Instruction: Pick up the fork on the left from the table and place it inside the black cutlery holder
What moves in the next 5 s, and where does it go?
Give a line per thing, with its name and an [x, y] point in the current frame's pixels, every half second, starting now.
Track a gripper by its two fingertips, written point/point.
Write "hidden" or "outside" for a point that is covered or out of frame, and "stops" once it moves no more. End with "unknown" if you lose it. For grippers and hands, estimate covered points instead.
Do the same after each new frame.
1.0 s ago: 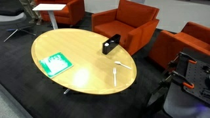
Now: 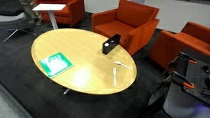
white plastic fork: [115, 76] [115, 76] [115, 76] [115, 76] [115, 76] [115, 76] [115, 76] [115, 76] [114, 76] [112, 75] [112, 67]
gripper: outside [155, 32]/[139, 34] [146, 50]/[130, 52] [144, 51]/[128, 52] [131, 63]/[118, 62] [123, 74]/[111, 72] [120, 76]/[109, 74] [120, 75]/[109, 73] [118, 75]/[110, 73] [113, 74]/[111, 73] [112, 66]/[111, 66]

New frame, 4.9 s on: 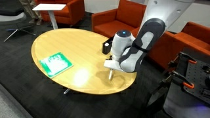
white plastic fork: [112, 70] [115, 50] [119, 44] hidden hidden hidden hidden hidden hidden hidden hidden
gripper: [112, 68]/[111, 68] [117, 48]/[115, 48] [120, 41]/[119, 41] [124, 33]/[122, 32] [126, 24]/[125, 24] [126, 23]/[125, 22] [125, 23]/[124, 23] [123, 27]/[123, 26] [121, 30]/[120, 29] [121, 32]/[119, 31] [122, 33]/[116, 29]

